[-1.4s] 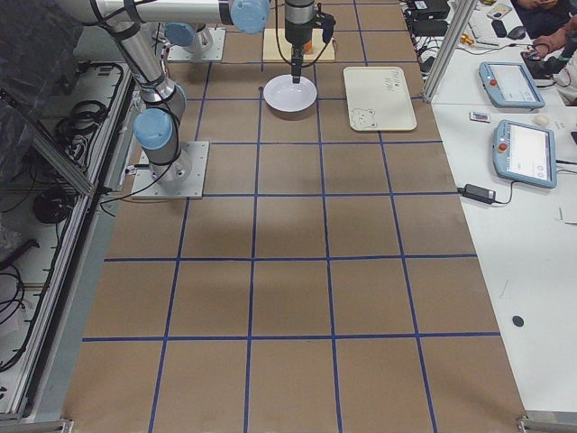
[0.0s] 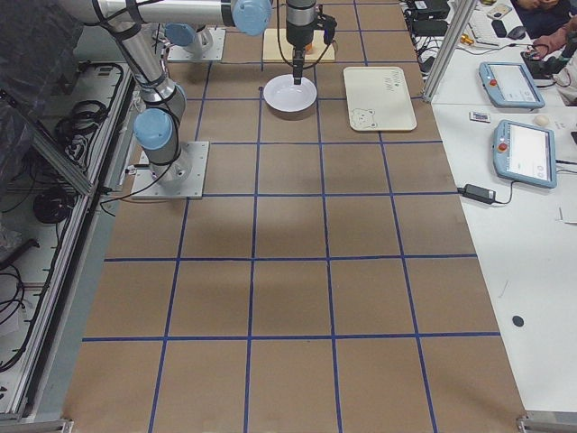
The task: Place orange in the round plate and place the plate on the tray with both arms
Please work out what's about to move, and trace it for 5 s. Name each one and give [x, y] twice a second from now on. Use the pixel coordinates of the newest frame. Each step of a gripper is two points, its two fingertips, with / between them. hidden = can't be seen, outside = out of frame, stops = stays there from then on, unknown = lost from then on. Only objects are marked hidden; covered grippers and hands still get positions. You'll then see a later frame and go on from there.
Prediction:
orange: [305, 45] hidden hidden hidden hidden hidden hidden hidden hidden hidden [292, 60]
robot's left gripper: outside outside outside/[302, 11] [305, 20]/[311, 32] [307, 34]/[312, 45] [305, 37]/[307, 50] [301, 38]/[301, 51] [302, 39]/[301, 50] [303, 37]/[303, 47] [303, 40]/[303, 50] [291, 62]/[292, 73]

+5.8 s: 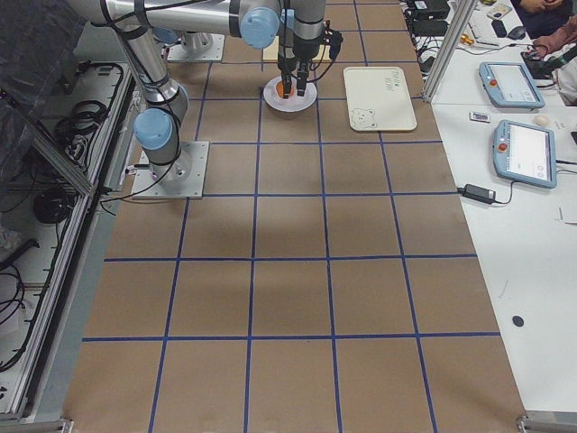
white round plate: [290, 93] [290, 93] [290, 93] [290, 93] [290, 93] [290, 93] [290, 93] [290, 93] [290, 92] [289, 87] [289, 81]
robot's left gripper: [283, 87]/[285, 98] [289, 78]/[292, 91] [293, 38]/[297, 51] outside/[299, 4] outside stops
robot's right gripper: [303, 77]/[300, 96] [309, 82]/[306, 101] [314, 91]/[312, 112] [321, 93]/[320, 115] [317, 92]/[319, 113] [309, 95]/[313, 116] [307, 95]/[311, 115] [305, 96]/[308, 113] [303, 98]/[306, 111] [305, 101]/[306, 106] [311, 95]/[311, 97]

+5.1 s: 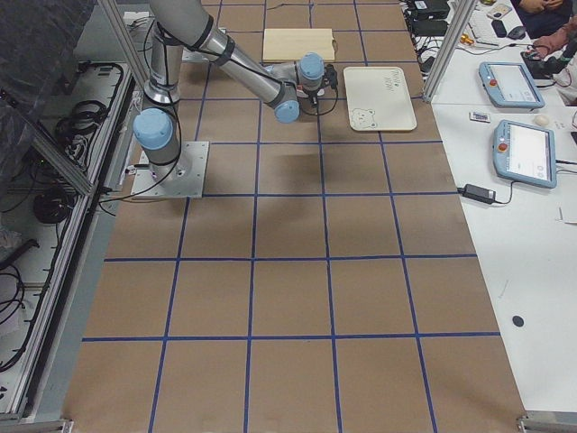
orange: hidden hidden hidden [359, 60] [367, 70] [372, 77] [372, 80] [372, 82] stops
white round plate: [288, 80] [292, 79] [321, 75] [353, 70] [367, 79] [373, 86] [373, 88] [373, 91] stops
robot's right gripper: [312, 94]/[312, 96] [320, 89]/[320, 90] [341, 82]/[341, 83] [370, 81]/[371, 82] [383, 91]/[384, 92] [382, 98]/[383, 99] [381, 100]/[381, 101] [383, 101]/[384, 102] [383, 99]/[385, 105] [385, 97]/[391, 112] [385, 88]/[391, 109]

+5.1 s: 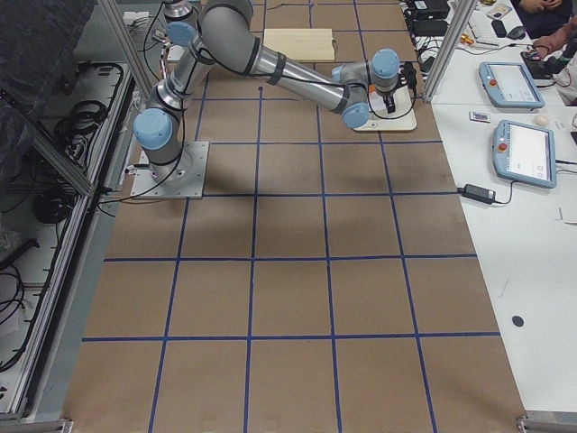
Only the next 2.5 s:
robot's right gripper: [383, 87]/[389, 108] [351, 82]/[354, 103] [325, 75]/[325, 95] [312, 73]/[311, 92] stops

